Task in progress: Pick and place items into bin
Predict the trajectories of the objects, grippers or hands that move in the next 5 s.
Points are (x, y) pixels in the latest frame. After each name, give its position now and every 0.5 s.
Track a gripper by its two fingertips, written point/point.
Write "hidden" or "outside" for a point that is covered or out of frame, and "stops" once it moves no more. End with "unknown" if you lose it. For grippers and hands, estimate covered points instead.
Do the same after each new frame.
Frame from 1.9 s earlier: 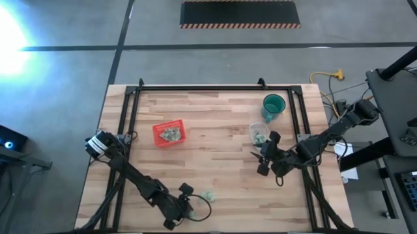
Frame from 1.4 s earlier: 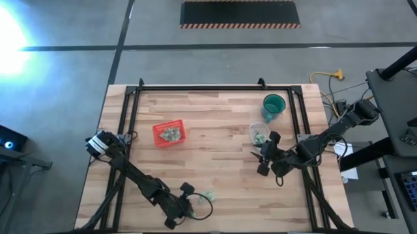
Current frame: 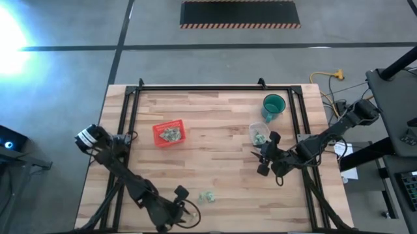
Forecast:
pale green wrapped candy: (193, 215) (193, 215) (193, 214) (193, 213) (195, 209) (196, 204) (192, 191) (179, 160) (171, 138) (169, 134) (169, 135)
robot's left gripper: (189, 215)/(186, 221) (193, 212)/(187, 223) (195, 211)/(189, 222) (196, 209)/(190, 220) (196, 209)/(193, 216) (195, 206)/(195, 207) (195, 193)/(195, 193) (180, 161)/(180, 161) (167, 135)/(167, 135) (164, 127)/(166, 131) (190, 157)/(189, 164)

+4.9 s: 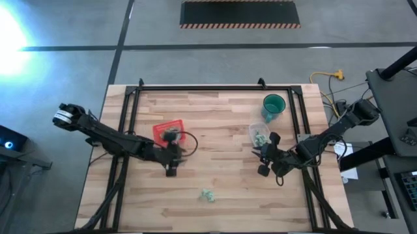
pale green wrapped candy: (205, 193) (205, 193) (205, 193) (205, 193) (205, 193) (206, 194) (203, 182) (189, 156) (181, 142) (175, 131) (173, 132)
robot's left gripper: (185, 149)/(185, 155) (196, 174)/(194, 181) (201, 188)/(199, 195) (202, 192)/(200, 199) (202, 193)/(200, 199) (202, 193)/(201, 196) (202, 186)/(202, 186) (187, 156)/(187, 156) (173, 133)/(173, 133) (169, 129)/(172, 133) (184, 150)/(184, 157)

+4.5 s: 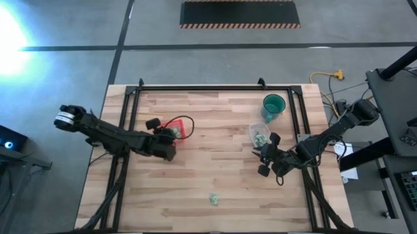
pale green wrapped candy: (214, 200) (214, 200) (214, 200) (214, 200) (214, 200) (214, 200) (214, 200) (215, 200) (215, 199) (210, 185) (196, 155)
robot's left gripper: (169, 129)/(172, 133) (184, 150)/(184, 157) (198, 184)/(195, 190) (210, 191)/(207, 196) (211, 193)/(208, 198) (211, 192)/(208, 197) (211, 191)/(209, 196) (214, 191)/(212, 197) (213, 194)/(212, 194) (215, 185)/(215, 185) (204, 152)/(204, 152)

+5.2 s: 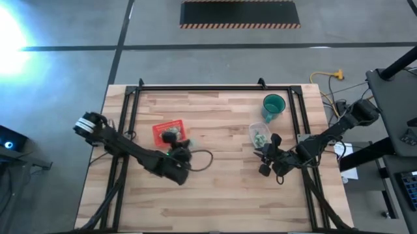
pale green wrapped candy: (191, 143) (182, 137) (173, 132) stops
robot's left gripper: (191, 141)/(191, 141) (166, 130)/(166, 130) (164, 129)/(166, 131) (172, 129)/(176, 134) (200, 130)/(201, 137) (174, 114)/(177, 122) (165, 119)/(167, 126) (155, 119)/(157, 125) (158, 124)/(160, 131) (161, 129)/(162, 136) (163, 131)/(163, 138)
robot's right gripper: (254, 152)/(255, 150) (254, 152)/(254, 150) (254, 152)/(255, 150) (251, 150)/(252, 148) (242, 150)/(243, 148) (254, 128)/(254, 125) (253, 123)/(253, 121) (261, 124)/(262, 121) (261, 135)/(261, 132) stops

